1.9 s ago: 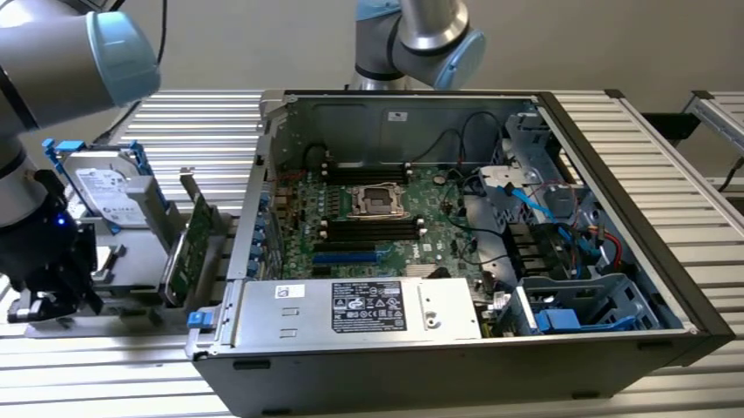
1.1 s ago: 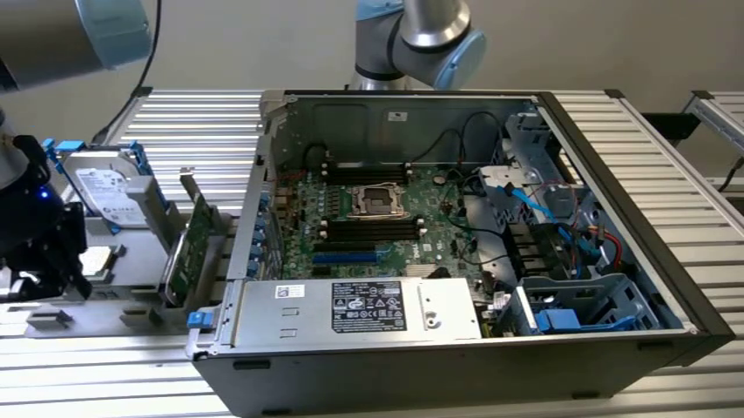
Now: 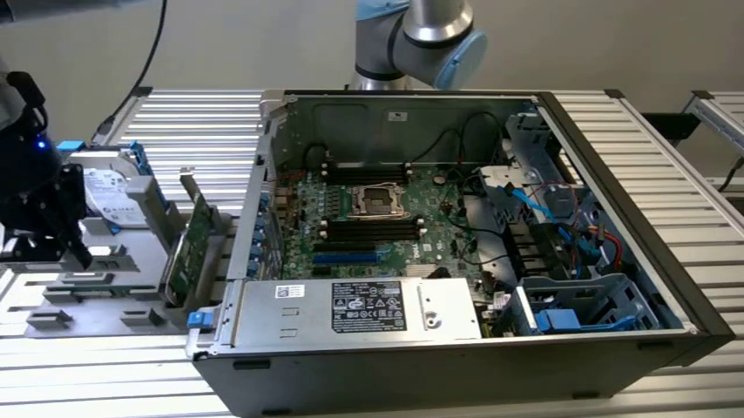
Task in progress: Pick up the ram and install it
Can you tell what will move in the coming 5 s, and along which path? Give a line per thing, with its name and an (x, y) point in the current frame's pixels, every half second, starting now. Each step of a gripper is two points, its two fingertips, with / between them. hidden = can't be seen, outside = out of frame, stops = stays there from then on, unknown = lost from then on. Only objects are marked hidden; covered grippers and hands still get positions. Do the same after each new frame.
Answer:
green RAM stick: (73, 264) (74, 246) (79, 231) (87, 218) (102, 209) (116, 199) (130, 190) (145, 180) (162, 172) (179, 164) (195, 157)
gripper: (79, 266)/(77, 269) (82, 249)/(80, 252) (87, 233)/(86, 235) (101, 222)/(99, 225) (114, 212)/(112, 214) (127, 202)/(126, 204) (140, 191)/(139, 194) (154, 181)/(153, 184) (170, 173)/(169, 175) (187, 165)/(186, 167) (205, 157)/(204, 159)

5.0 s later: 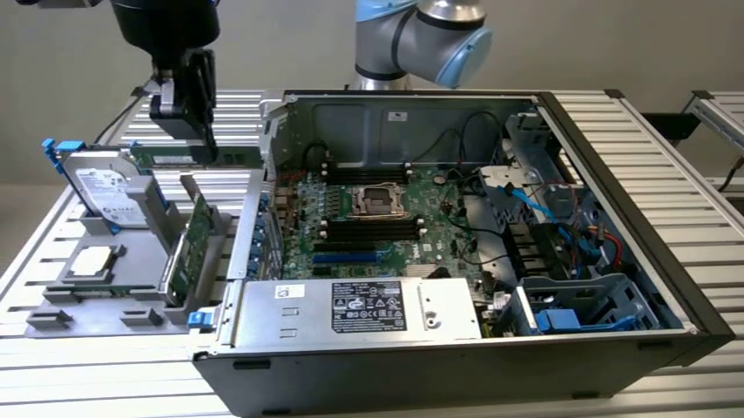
green RAM stick: (195, 157) (215, 152) (235, 147) (255, 142) (275, 137) (295, 133) (316, 130) (336, 128) (356, 126) (366, 126) (371, 128)
gripper: (205, 157)/(204, 159) (223, 151)/(222, 153) (242, 145)/(242, 147) (262, 140)/(262, 142) (282, 136)/(281, 138) (302, 132)/(302, 134) (323, 129)/(323, 131) (343, 127)/(343, 129) (363, 125)/(363, 127) (376, 125)/(376, 127) (378, 126)/(378, 128)

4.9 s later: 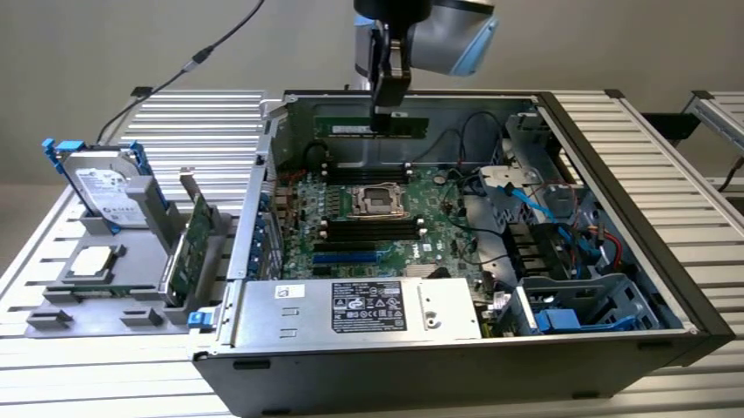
green RAM stick: (371, 128) (372, 130) (373, 133) (374, 137) (375, 140) (375, 144) (375, 150) (375, 156) (376, 161) (377, 166) (377, 167)
gripper: (378, 126)/(378, 128) (378, 128)/(378, 130) (378, 132)/(379, 134) (380, 136)/(381, 138) (382, 138)/(382, 139) (381, 143)/(382, 144) (381, 148)/(382, 150) (381, 154)/(382, 155) (382, 159)/(382, 161) (383, 164)/(383, 166) (383, 166)/(384, 168)

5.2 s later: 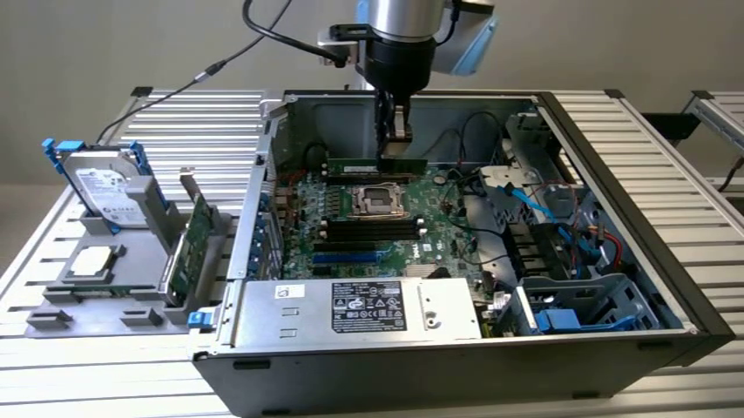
green RAM stick: (377, 167) (377, 167) (377, 170) (377, 175) (376, 184) (374, 205) (373, 211) (372, 214) (373, 216) stops
gripper: (383, 166)/(384, 168) (383, 166)/(384, 168) (383, 166)/(384, 168) (383, 169)/(384, 171) (384, 181)/(384, 183) (379, 206)/(379, 208) (378, 209)/(378, 211) (378, 212)/(378, 214) (378, 215)/(379, 216) stops

